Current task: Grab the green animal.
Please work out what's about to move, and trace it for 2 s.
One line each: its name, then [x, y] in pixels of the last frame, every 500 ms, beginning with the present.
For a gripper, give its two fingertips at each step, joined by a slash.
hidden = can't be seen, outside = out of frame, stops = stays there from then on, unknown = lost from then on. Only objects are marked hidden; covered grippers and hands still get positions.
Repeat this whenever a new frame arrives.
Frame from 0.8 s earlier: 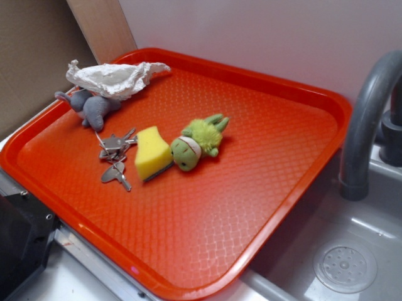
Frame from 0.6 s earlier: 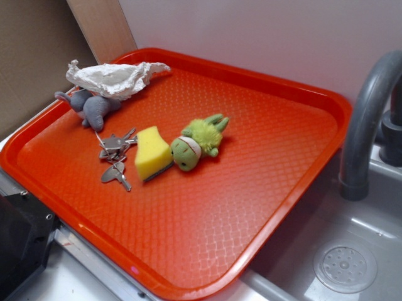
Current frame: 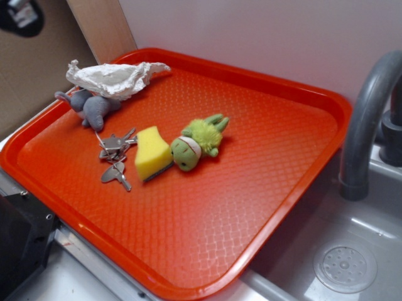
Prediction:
green plush frog: [199, 142] [199, 142] [199, 142] [198, 144] [184, 131]
robot's right gripper: outside/[29, 25] [132, 35]/[172, 47] [204, 103]/[238, 125] [216, 133]/[245, 158] [206, 141]/[228, 159]

